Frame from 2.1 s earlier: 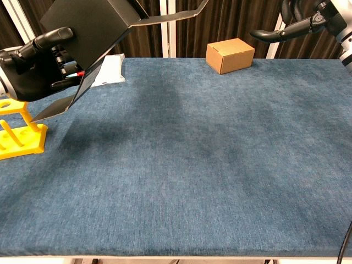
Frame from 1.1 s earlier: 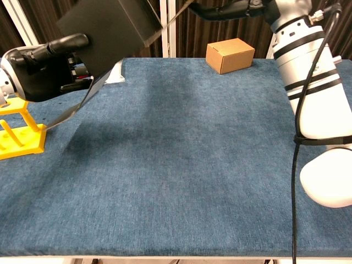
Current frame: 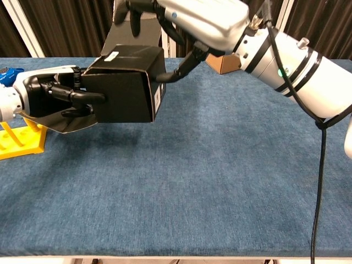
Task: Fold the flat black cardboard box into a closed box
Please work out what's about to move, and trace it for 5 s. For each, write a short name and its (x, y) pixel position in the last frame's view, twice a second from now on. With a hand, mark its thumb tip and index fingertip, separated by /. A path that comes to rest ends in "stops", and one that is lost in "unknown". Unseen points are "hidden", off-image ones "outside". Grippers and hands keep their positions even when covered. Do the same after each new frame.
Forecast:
black cardboard box: (122, 81) (130, 101) (137, 116) (137, 117) (138, 119) (138, 118) (137, 118) (140, 117) (139, 117) (142, 113) (147, 112)
left robot hand: (104, 98)/(106, 73) (110, 122)/(113, 88) (119, 140)/(121, 101) (120, 139)/(121, 103) (121, 140)/(122, 104) (121, 141)/(122, 105) (120, 140)/(121, 103) (123, 140)/(123, 102) (122, 138)/(122, 102) (120, 138)/(120, 101) (118, 131)/(118, 102)
right robot hand: (155, 79)/(118, 23) (164, 105)/(138, 74) (169, 124)/(150, 106) (170, 129)/(148, 111) (169, 133)/(144, 114) (173, 138)/(145, 117) (179, 134)/(151, 114) (178, 136)/(157, 122) (171, 130)/(156, 124) (182, 132)/(158, 113) (193, 117)/(156, 56)

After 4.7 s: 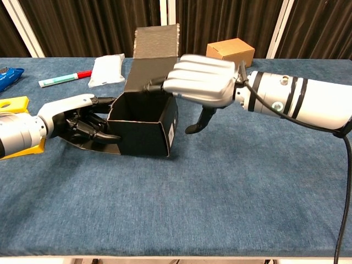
black cardboard box: (143, 113) (150, 111) (149, 111) (147, 111) (144, 108) (140, 106) (139, 107) (138, 107) (135, 83) (149, 56) (160, 64)
left robot hand: (119, 138)/(119, 101) (117, 127)/(117, 103) (111, 132)/(119, 97) (100, 136)/(113, 92) (82, 135)/(94, 89) (75, 129)/(86, 85) (69, 122)/(79, 75) (59, 116)/(69, 66) (53, 120)/(62, 84) (73, 126)/(85, 101) (97, 100)/(111, 72)
right robot hand: (186, 131)/(144, 89) (197, 108)/(164, 34) (215, 126)/(192, 63) (214, 128)/(199, 75) (183, 104)/(169, 58) (181, 100)/(170, 54) (184, 120)/(181, 75) (160, 129)/(168, 85) (146, 103)/(163, 67) (165, 70)/(182, 41) (179, 79)/(193, 47)

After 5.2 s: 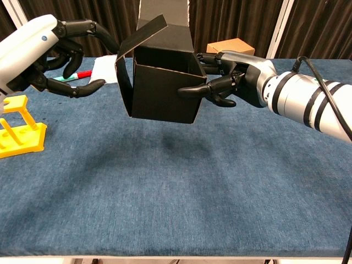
black cardboard box: (161, 74) (163, 80) (160, 89) (160, 99) (163, 110) (167, 112) (168, 113) (168, 114) (168, 116) (165, 119) (164, 120)
left robot hand: (104, 82)/(118, 52) (113, 96)/(130, 60) (114, 104)/(135, 65) (118, 121)/(138, 89) (124, 133)/(142, 108) (131, 137)/(148, 113) (130, 141)/(149, 117) (127, 146)/(148, 121) (128, 145)/(150, 122) (130, 141)/(148, 121) (130, 142)/(145, 125)
right robot hand: (178, 92)/(191, 57) (177, 99)/(189, 62) (177, 108)/(187, 71) (178, 119)/(184, 80) (184, 131)/(186, 90) (189, 136)/(188, 91) (191, 139)/(189, 91) (192, 141)/(189, 91) (192, 142)/(188, 91) (189, 146)/(184, 94) (189, 146)/(183, 94)

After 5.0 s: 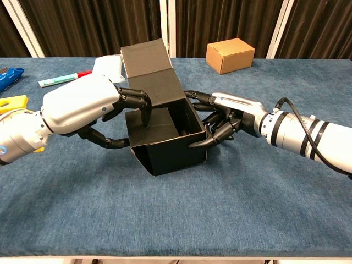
black cardboard box: (164, 120) (165, 118) (167, 119) (170, 122) (169, 118) (167, 104) (163, 99) (165, 107) (177, 110) (183, 110) (184, 110)
left robot hand: (130, 142)/(145, 125) (136, 142)/(147, 128) (139, 147)/(152, 131) (142, 149)/(155, 134) (140, 144)/(153, 129) (128, 138)/(149, 100) (108, 124)/(128, 67) (91, 108)/(104, 58) (79, 99)/(98, 68) (69, 87)/(95, 68) (89, 112)/(105, 84)
right robot hand: (189, 146)/(183, 94) (188, 145)/(181, 91) (192, 146)/(183, 93) (195, 150)/(186, 96) (196, 145)/(185, 91) (193, 132)/(185, 79) (181, 124)/(180, 76) (182, 139)/(183, 87) (194, 142)/(194, 88) (197, 126)/(196, 79) (218, 118)/(216, 69)

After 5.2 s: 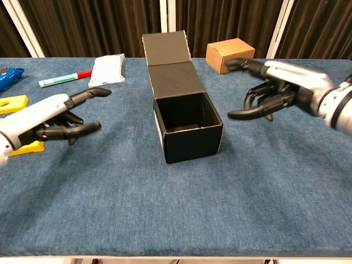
black cardboard box: (184, 110) (184, 110) (172, 109) (155, 107) (155, 107) (155, 107) (155, 96) (157, 100) (152, 111) (139, 118) (137, 121)
left robot hand: (100, 125)/(111, 92) (124, 153)/(129, 102) (110, 151)/(115, 101) (104, 143)/(108, 98) (122, 147)/(127, 101) (135, 144)/(133, 98) (135, 139)/(131, 90) (135, 140)/(134, 86) (131, 138)/(128, 89) (119, 140)/(112, 91) (82, 149)/(88, 92)
right robot hand: (229, 115)/(225, 64) (265, 118)/(252, 78) (213, 156)/(203, 116) (209, 138)/(198, 98) (279, 61)/(266, 21) (282, 76)/(269, 37) (261, 100)/(256, 59) (181, 69)/(183, 35) (140, 66)/(140, 29) (138, 85)/(136, 40) (141, 98)/(129, 41)

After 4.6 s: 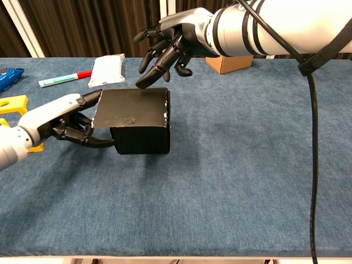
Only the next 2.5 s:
black cardboard box: (136, 119) (137, 121) (142, 119) (147, 117) (151, 117) (151, 117)
left robot hand: (115, 142)/(108, 91) (74, 151)/(83, 92) (65, 149)/(76, 87) (59, 147)/(72, 85) outside outside
right robot hand: (137, 85)/(135, 40) (142, 102)/(128, 42) (148, 117)/(132, 73) (176, 103)/(157, 58) (213, 67)/(193, 5) outside

